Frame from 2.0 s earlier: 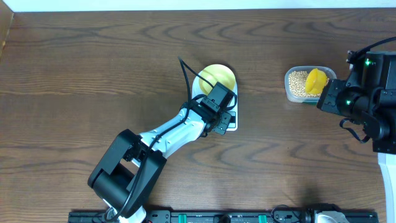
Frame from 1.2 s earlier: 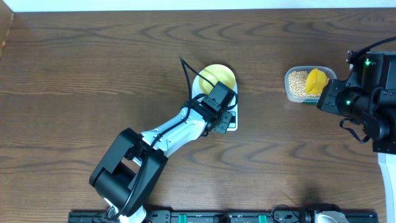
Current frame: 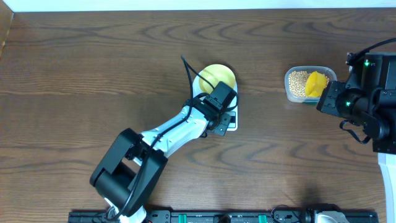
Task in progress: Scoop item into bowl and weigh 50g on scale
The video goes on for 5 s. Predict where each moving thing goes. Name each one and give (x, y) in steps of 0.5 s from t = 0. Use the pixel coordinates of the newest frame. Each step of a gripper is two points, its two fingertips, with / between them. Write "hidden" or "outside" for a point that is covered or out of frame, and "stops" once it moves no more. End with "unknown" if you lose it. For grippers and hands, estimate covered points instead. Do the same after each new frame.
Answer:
yellow scoop: (317, 86) (315, 85) (314, 84) (318, 76) (329, 61) (338, 59) (351, 54) (365, 46) (359, 44) (341, 43) (338, 32)
robot's left gripper: (215, 123)/(216, 123) (218, 111)/(219, 111) (175, 108)/(176, 108) (144, 110)/(153, 107) (118, 113)/(150, 100) (120, 114)/(152, 103) (120, 114)/(152, 103) (120, 114)/(152, 103) (120, 114)/(152, 103) (120, 114)/(152, 103) (132, 110)/(162, 98)
robot's right gripper: (325, 93)/(325, 93) (326, 91)/(326, 91) (322, 91)/(322, 91) (325, 84)/(325, 84) (334, 72)/(334, 72) (339, 71)/(339, 71) (347, 65)/(347, 65) (373, 60)/(373, 60) (364, 58)/(364, 58) (349, 54)/(349, 54) (349, 51)/(349, 51)

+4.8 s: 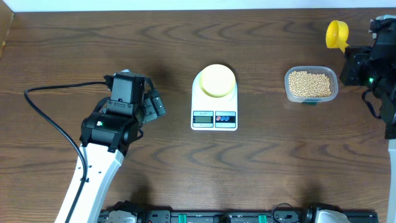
yellow scoop: (338, 38) (338, 23) (335, 18) (329, 28) (327, 33) stops
robot's left gripper: (123, 111)/(154, 99) (143, 112)/(170, 98) (168, 110)/(169, 110) (196, 115)/(197, 115) (209, 119)/(210, 119) (217, 119)/(218, 120) stops
robot's right gripper: (349, 51)/(349, 51) (355, 35)/(355, 35) (347, 35)/(347, 35) (342, 43)/(342, 43) (340, 48)/(340, 48) stops

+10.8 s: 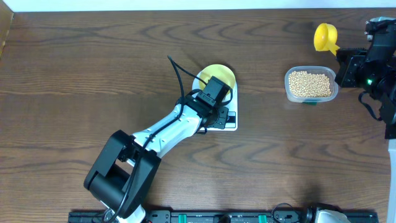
yellow scoop: (327, 40) (327, 40) (327, 40) (327, 40) (327, 40) (327, 40) (328, 40) (329, 41) (330, 42) (333, 43) (355, 42)
robot's left gripper: (217, 117)/(218, 117) (216, 119)/(217, 119) (217, 118)/(218, 118) (216, 120)/(217, 120) (217, 120)/(218, 120) (217, 119)/(218, 119) (216, 120)/(217, 120) (212, 106)/(213, 107) (171, 116)/(172, 115) (125, 112)/(126, 111) (112, 117)/(122, 108)
robot's right gripper: (340, 53)/(340, 53) (340, 53)/(340, 53) (340, 53)/(340, 53) (340, 54)/(340, 54) (340, 54)/(340, 54) (340, 54)/(340, 54) (341, 54)/(341, 54) (341, 54)/(341, 54) (342, 56)/(342, 56) (344, 56)/(344, 56) (363, 51)/(363, 51)

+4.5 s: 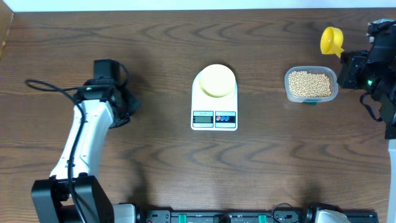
yellow scoop: (333, 43) (355, 42) (382, 41) (364, 38) (343, 38) (335, 55) (333, 60) stops
robot's left gripper: (125, 112)/(126, 111) (112, 117)/(122, 108) (109, 119)/(124, 103) (126, 110)/(128, 108) (179, 113)/(180, 113) (208, 114)/(209, 114) (220, 118)/(221, 118) stops
robot's right gripper: (344, 56)/(344, 56) (363, 51)/(363, 51) (394, 55)/(394, 55) (368, 50)/(368, 50) (358, 54)/(358, 54) (349, 70)/(349, 70) stops

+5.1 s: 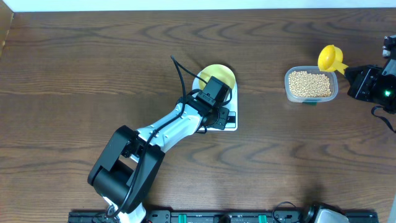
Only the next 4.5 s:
yellow scoop: (332, 60) (332, 61) (332, 61) (332, 61) (332, 62) (331, 64) (331, 66) (339, 66) (346, 66) (350, 66)
robot's left gripper: (218, 118)/(219, 118) (218, 117)/(219, 117) (217, 118)/(218, 118) (218, 118)/(219, 118) (216, 119)/(217, 120) (207, 111)/(213, 112) (171, 124)/(188, 126) (152, 117)/(181, 123) (149, 116)/(178, 122) (149, 116)/(177, 121)
robot's right gripper: (348, 72)/(348, 72) (348, 72)/(348, 72) (348, 72)/(348, 72) (348, 73)/(348, 73) (347, 73)/(347, 73) (347, 75)/(347, 75) (346, 76)/(346, 76) (346, 76)/(346, 76) (351, 77)/(351, 77) (365, 76)/(365, 76)

